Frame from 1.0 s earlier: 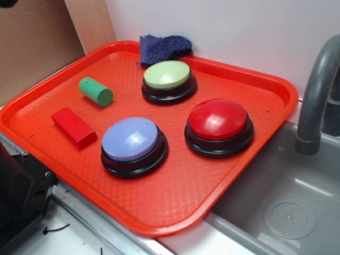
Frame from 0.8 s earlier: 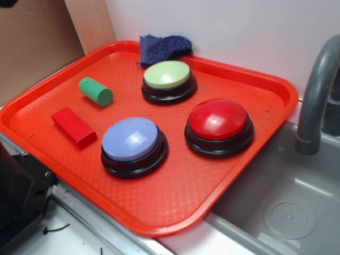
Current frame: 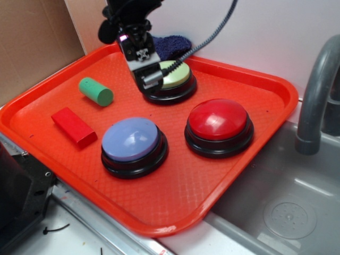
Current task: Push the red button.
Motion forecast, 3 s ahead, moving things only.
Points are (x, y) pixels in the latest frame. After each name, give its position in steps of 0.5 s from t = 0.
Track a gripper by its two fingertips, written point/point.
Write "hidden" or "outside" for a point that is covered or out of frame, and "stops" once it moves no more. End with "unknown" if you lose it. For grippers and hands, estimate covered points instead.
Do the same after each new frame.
black robot gripper: (150, 94)/(132, 66) (198, 126)/(173, 91) (220, 142)/(194, 107) (212, 127)/(185, 92) (203, 111)/(175, 77) (189, 93)/(160, 63) (172, 75)/(142, 48)

